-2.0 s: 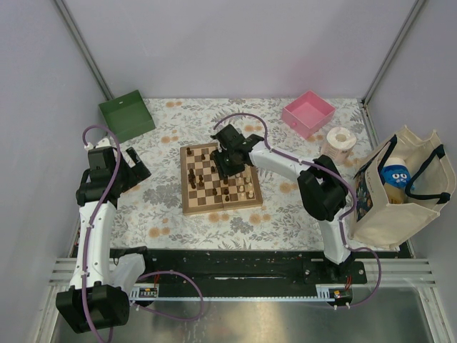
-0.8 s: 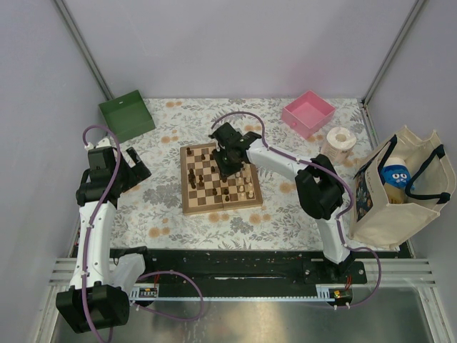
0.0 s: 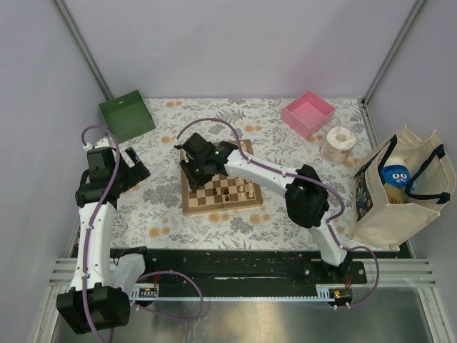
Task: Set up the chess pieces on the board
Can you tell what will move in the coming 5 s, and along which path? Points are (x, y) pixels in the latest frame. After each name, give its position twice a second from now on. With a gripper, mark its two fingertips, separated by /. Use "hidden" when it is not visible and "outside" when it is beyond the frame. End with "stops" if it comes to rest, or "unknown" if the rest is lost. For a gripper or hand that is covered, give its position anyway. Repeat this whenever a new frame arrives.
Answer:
robot's right gripper: (192, 188)/(196, 185) (191, 191)/(195, 189) (191, 193)/(194, 191) (191, 192)/(195, 189) (189, 192)/(195, 188) (200, 188)/(209, 183) (207, 190)/(216, 184) (210, 192)/(217, 188) (212, 191)/(217, 188) (214, 193)/(217, 191) (209, 197)/(212, 195)

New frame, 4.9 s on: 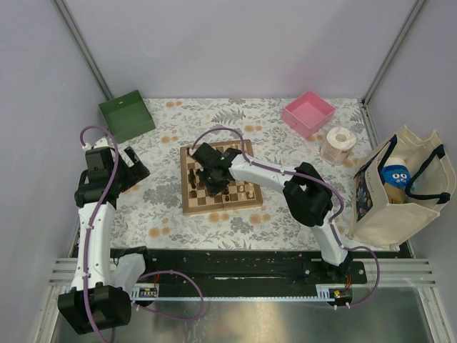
dark chess piece: (213, 194) (198, 199) (194, 201) stops
robot's left gripper: (125, 183)/(147, 170) (125, 183)/(147, 170) (125, 183)/(147, 170) (125, 184)/(147, 170) (125, 184)/(147, 170) (125, 184)/(147, 170) (125, 184)/(147, 170) (126, 185)/(148, 171) (146, 186)/(157, 178) (163, 184)/(164, 184) (171, 186)/(171, 186)
robot's right gripper: (211, 195)/(214, 194) (197, 200)/(200, 198) (193, 203)/(196, 201) (191, 202)/(194, 200) (191, 202)/(194, 200) (192, 202)/(196, 200) (191, 203)/(197, 199) (201, 192)/(208, 186) (258, 172)/(262, 172) (264, 175)/(265, 175) (261, 179)/(262, 179)

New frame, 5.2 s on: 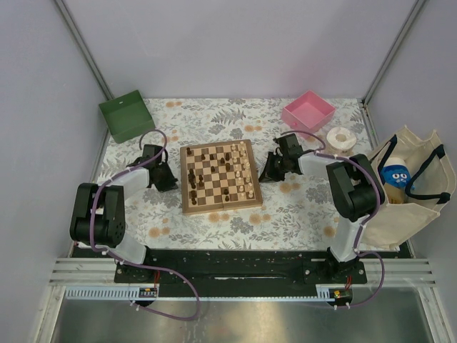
wooden chessboard: (219, 177) (221, 178) (228, 182) (235, 187) stops
dark chess piece: (193, 194) (196, 195) (203, 200) (210, 205) stops
dark chess piece: (193, 201) (196, 202) (203, 207) (210, 212) stops
dark chess piece: (192, 174) (194, 175) (201, 179) (208, 184) (209, 184) (209, 184) (209, 184) (209, 184) (209, 183) (208, 180) (207, 179)
dark chess piece: (228, 166) (230, 168) (237, 172) (245, 177) stops
dark chess piece: (227, 156) (229, 157) (237, 162) (244, 166) stops
robot's left gripper: (177, 186)/(177, 186) (183, 188)/(183, 188) (191, 197)/(191, 197) (197, 205)/(197, 205) (184, 190)/(193, 187) (197, 171)/(208, 170) (203, 179)/(212, 179) (206, 180)/(210, 179) (205, 179)/(208, 179) (206, 176)/(209, 176) (206, 175)/(210, 175)
robot's right gripper: (259, 180)/(260, 180) (261, 184)/(262, 184) (272, 197)/(272, 197) (280, 203)/(282, 203) (280, 188)/(284, 189) stops

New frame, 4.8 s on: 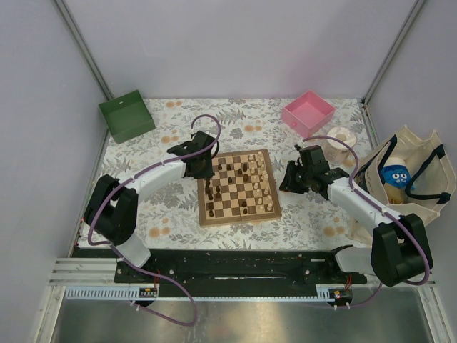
robot's left gripper: (206, 176)/(210, 175) (204, 176)/(212, 175) (207, 163)/(222, 163) (237, 159)/(246, 163) (244, 171)/(251, 175) (243, 171)/(249, 176) (243, 173)/(249, 177) (244, 176)/(248, 179) (244, 176)/(247, 178) (244, 176)/(246, 177) (243, 172)/(249, 176)

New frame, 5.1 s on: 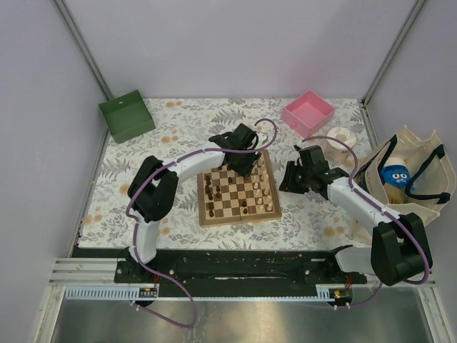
dark chess piece: (246, 175) (246, 174) (243, 171) (240, 166) (230, 160) (212, 160) (208, 163) (207, 165) stops
robot's left gripper: (243, 171)/(250, 175) (245, 171)/(249, 174) (246, 172)/(248, 173) (245, 171)/(246, 172) (231, 151)/(233, 151) (212, 156)/(213, 157) (207, 158)/(209, 159) (206, 162)/(207, 163) stops

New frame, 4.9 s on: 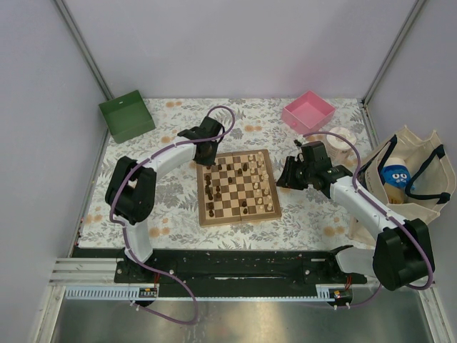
dark chess piece: (245, 166) (245, 166) (245, 166) (245, 166) (245, 166) (245, 166) (245, 166) (245, 166) (244, 166) (242, 165) (227, 162)
robot's left gripper: (207, 164)/(208, 164) (206, 165)/(207, 165) (202, 165)/(210, 167) (189, 156)/(209, 159) (156, 167)/(182, 162) (151, 169)/(176, 163) (151, 169)/(176, 163) (151, 170)/(177, 164) (150, 171)/(176, 166) (139, 171)/(166, 166) (134, 175)/(161, 169)
robot's right gripper: (277, 184)/(282, 184) (277, 184)/(282, 185) (275, 182)/(281, 183) (262, 169)/(270, 169) (246, 166)/(253, 165) (240, 164)/(247, 163) (242, 166)/(248, 165) (243, 166)/(248, 165) (244, 166)/(247, 165) (242, 163)/(244, 163) (229, 159)/(232, 158)

